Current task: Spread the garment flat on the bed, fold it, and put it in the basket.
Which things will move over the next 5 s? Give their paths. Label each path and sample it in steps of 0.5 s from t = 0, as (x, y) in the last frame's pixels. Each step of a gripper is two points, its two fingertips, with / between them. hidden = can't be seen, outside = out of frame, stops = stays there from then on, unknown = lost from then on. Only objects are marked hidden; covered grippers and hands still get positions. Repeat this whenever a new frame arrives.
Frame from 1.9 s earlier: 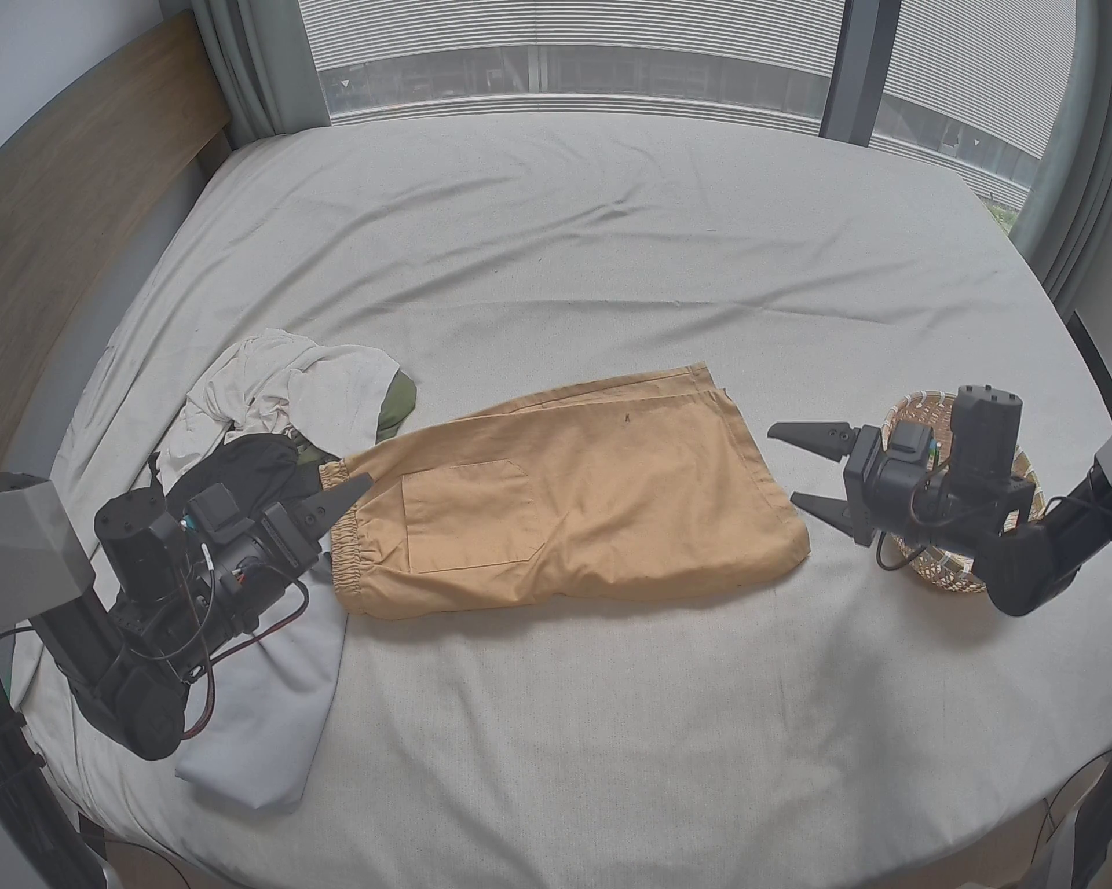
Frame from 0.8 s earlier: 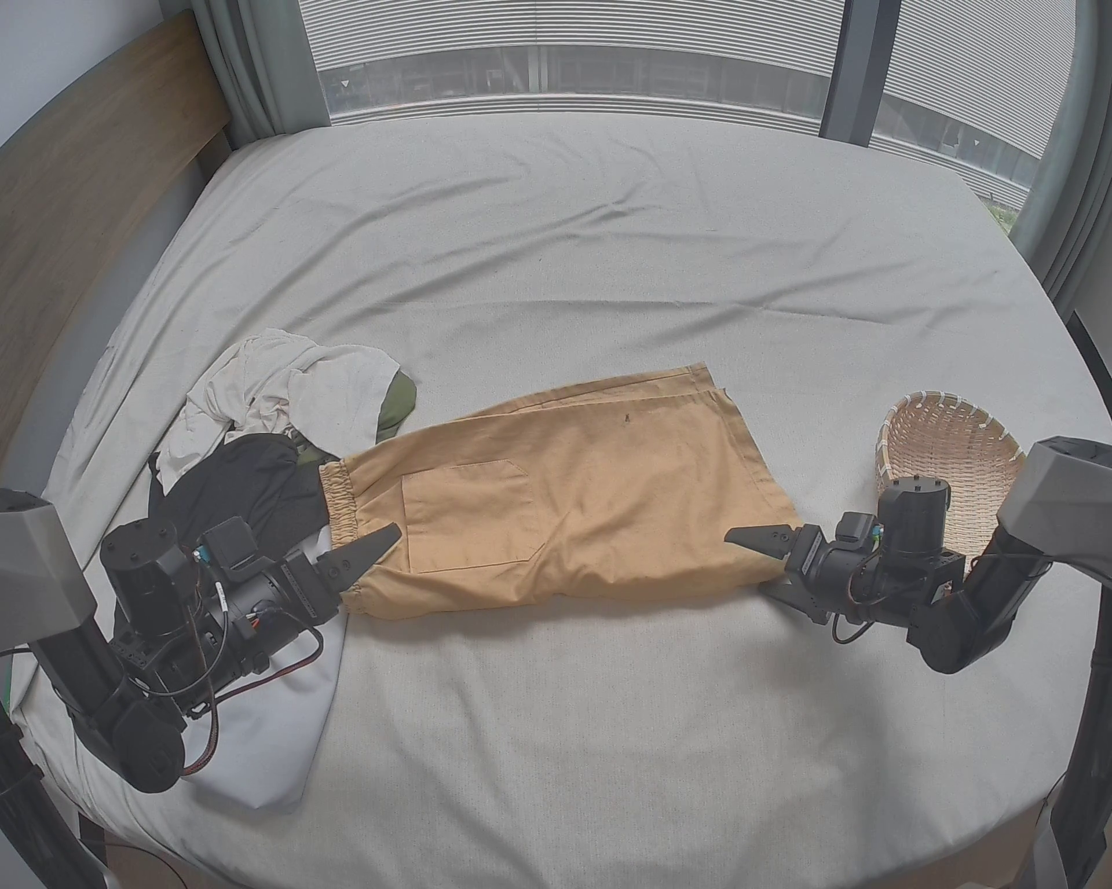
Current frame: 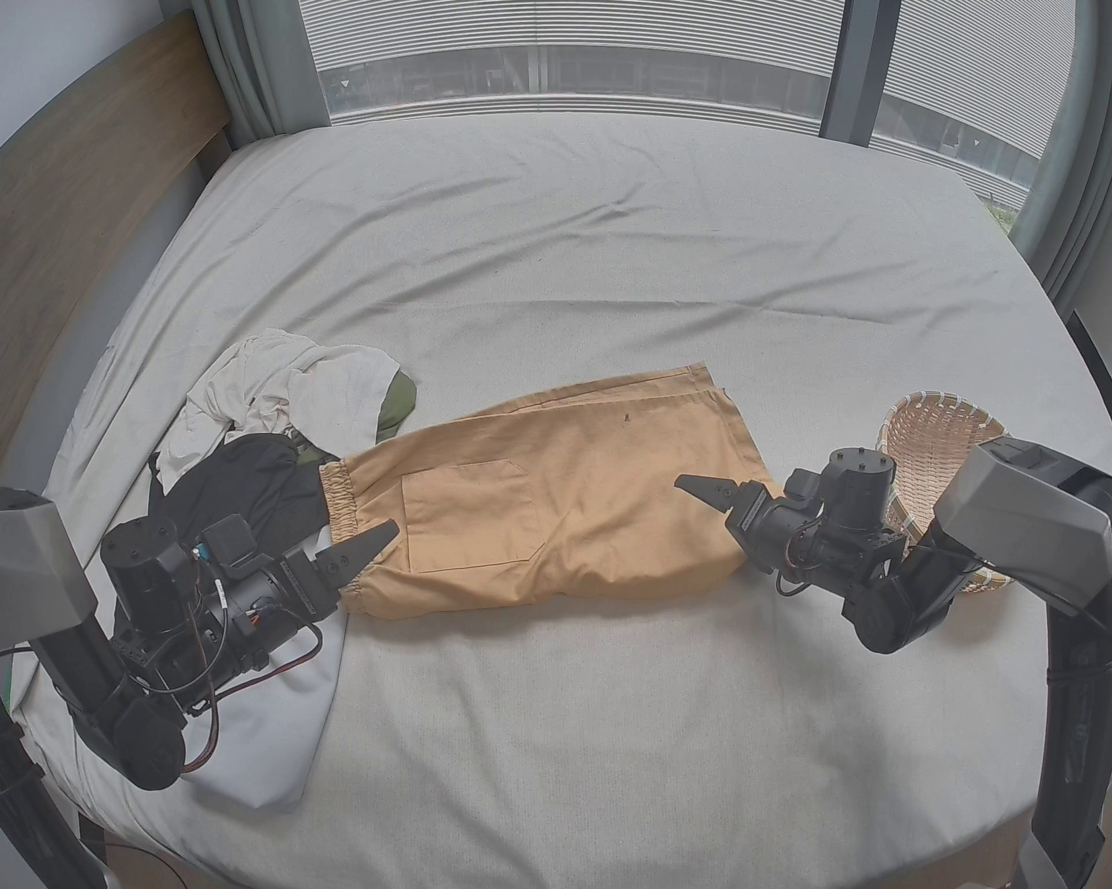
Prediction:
tan shorts: (575, 498) (573, 498) (601, 514) (625, 535) (634, 544) (634, 546) (634, 547) (632, 547) (579, 563) (534, 577) (558, 574)
robot's left gripper: (343, 552)/(393, 528) (340, 555)/(390, 530) (336, 566)/(385, 541) (349, 596)/(399, 571) (367, 602)/(417, 578) (394, 594)/(443, 572) (431, 579)/(450, 569) (434, 573)/(440, 570) (355, 584)/(361, 580) (308, 590)/(313, 586) (392, 550)/(399, 548)
robot's right gripper: (682, 478)/(718, 519) (710, 500)/(712, 502) (754, 518)/(756, 520) (788, 559)/(792, 562) (785, 563)/(828, 593) (823, 557)/(862, 588) (828, 549)/(865, 578) (821, 555)/(859, 583) (808, 552)/(846, 579) (806, 555)/(843, 581) (801, 560)/(839, 586)

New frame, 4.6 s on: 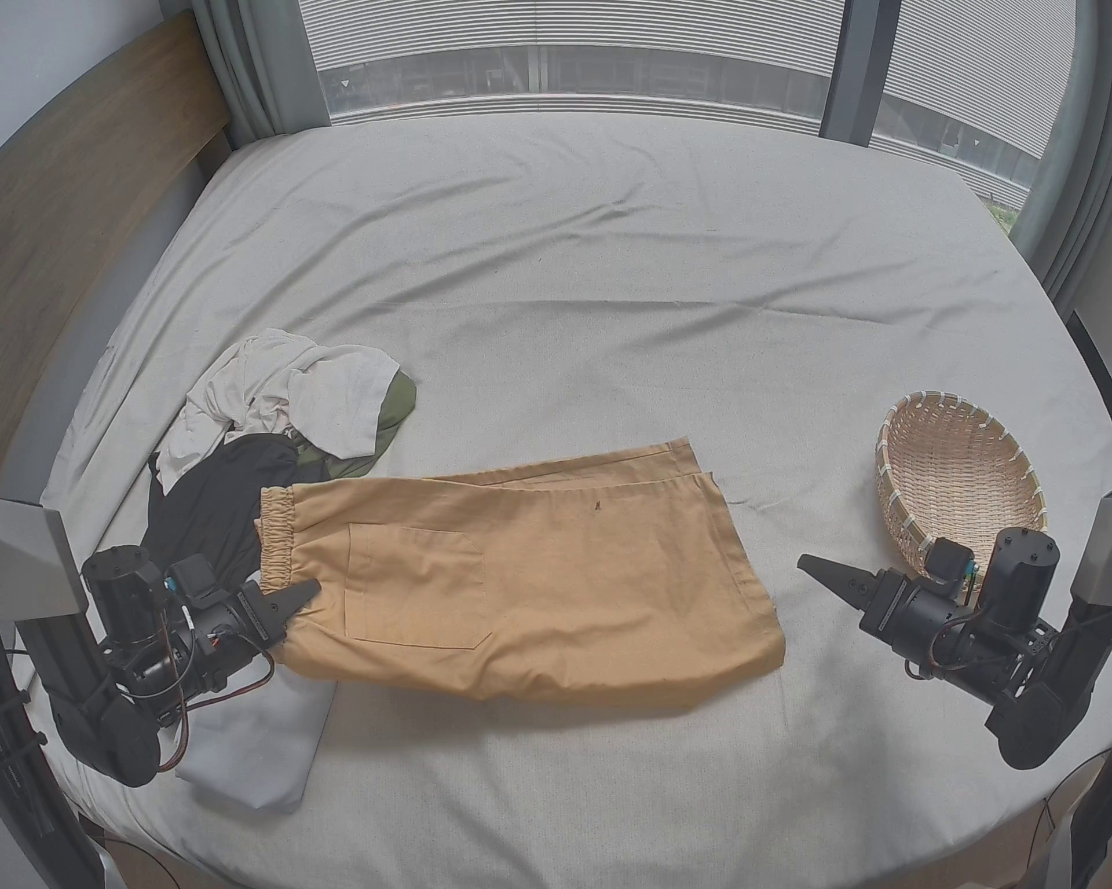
tan shorts: (525, 580) (567, 572) (608, 564) (633, 566) (638, 574) (638, 578) (642, 578) (643, 578) (645, 578) stops
robot's left gripper: (313, 584)/(318, 581) (418, 537)/(424, 535) (535, 503)/(542, 502) (632, 512)/(641, 511) (630, 526)/(678, 524) (656, 545)/(726, 547) (679, 555)/(752, 561) (684, 556)/(759, 562) (694, 546)/(771, 554) (694, 543)/(775, 552) (679, 554)/(758, 564)
robot's right gripper: (805, 556)/(843, 582) (800, 561)/(838, 587) (805, 564)/(842, 591) (805, 562)/(841, 591) (805, 562)/(841, 591) (801, 567)/(837, 596) (797, 573)/(833, 601) (797, 578)/(833, 606) (793, 582)/(829, 609) (794, 582)/(830, 610) (783, 579)/(820, 608)

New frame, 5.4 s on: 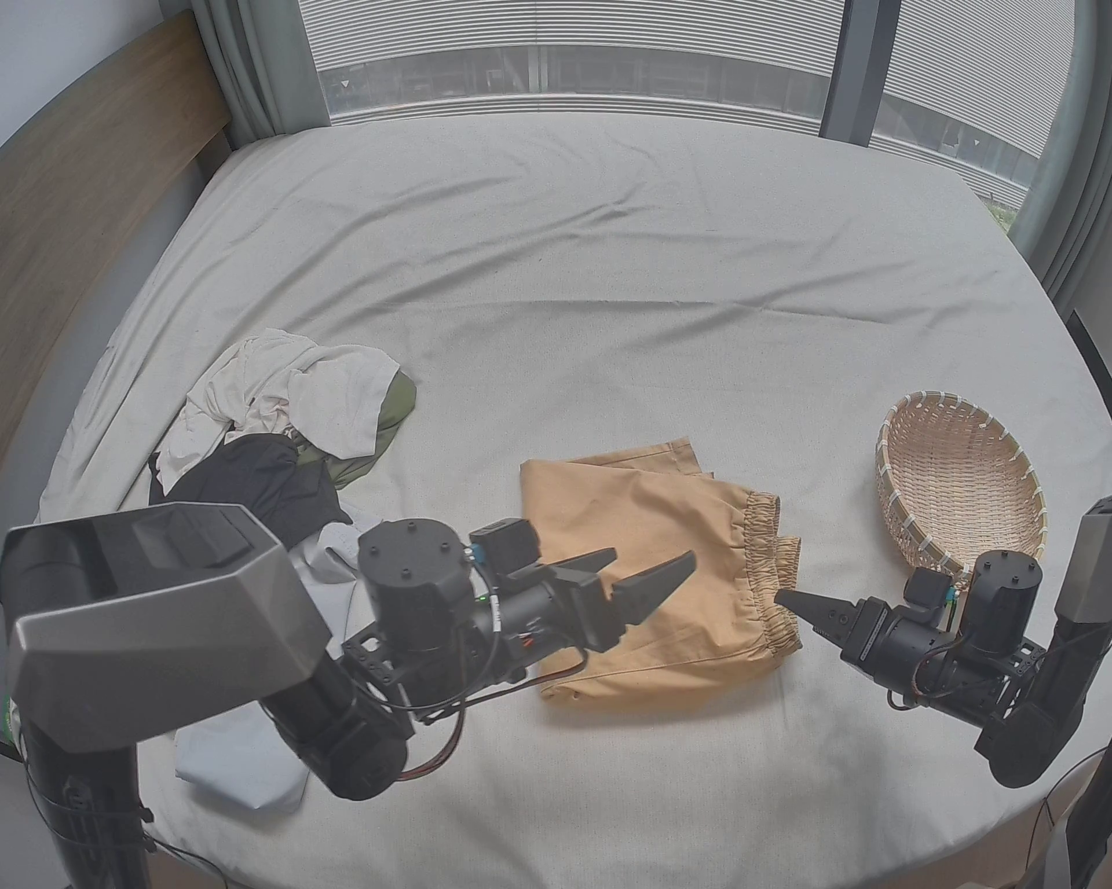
tan shorts: (653, 578) (653, 578) (653, 578) (653, 578) (652, 573) (654, 554) (663, 525) (696, 463) (788, 397) (898, 384) (948, 415)
robot's left gripper: (599, 554)/(675, 562) (422, 571)/(489, 579) (370, 606)/(437, 619) (356, 615)/(423, 627) (350, 623)/(419, 640) (349, 625)/(419, 645) (351, 626)/(421, 646) (352, 628)/(422, 649) (356, 629)/(427, 651) (368, 633)/(440, 657) (373, 635)/(445, 660)
robot's right gripper: (781, 593)/(819, 621) (775, 612)/(816, 641) (761, 621)/(804, 650) (717, 616)/(752, 636) (723, 613)/(731, 617) (714, 547)/(722, 549) (700, 485)/(707, 487) (729, 402)/(736, 406) (844, 328)/(851, 334) (965, 318)/(971, 325) (1012, 386)/(1018, 393)

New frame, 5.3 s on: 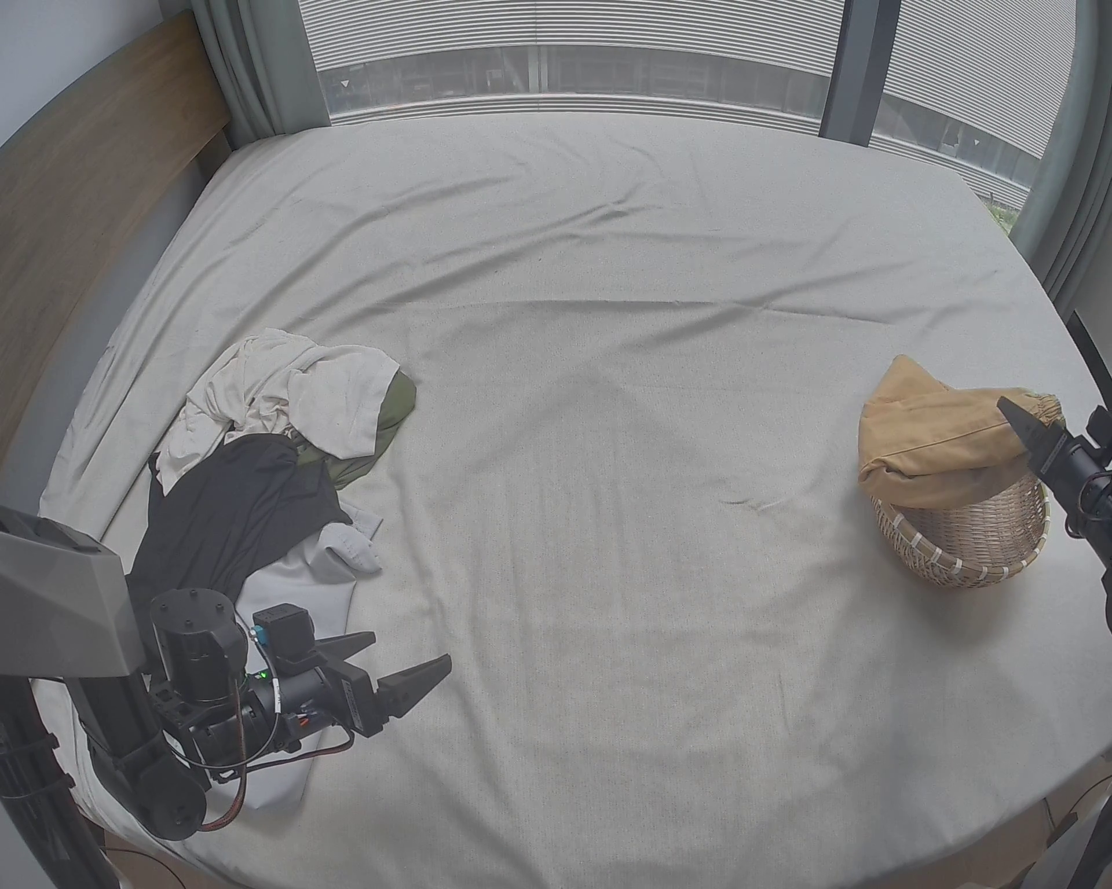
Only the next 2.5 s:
tan shorts: (949, 438) (950, 465) (948, 475) stops
robot's left gripper: (374, 635)/(446, 661) (379, 609)/(453, 638) (299, 531)/(358, 571) (159, 644)/(157, 691) (86, 716)/(107, 771) (44, 737)/(115, 773)
robot's right gripper: (1003, 402)/(1039, 433) (1028, 418)/(1067, 441) (971, 550)/(993, 517) (1030, 745)/(1047, 672) (1074, 722)/(1106, 674) (1072, 716)/outside

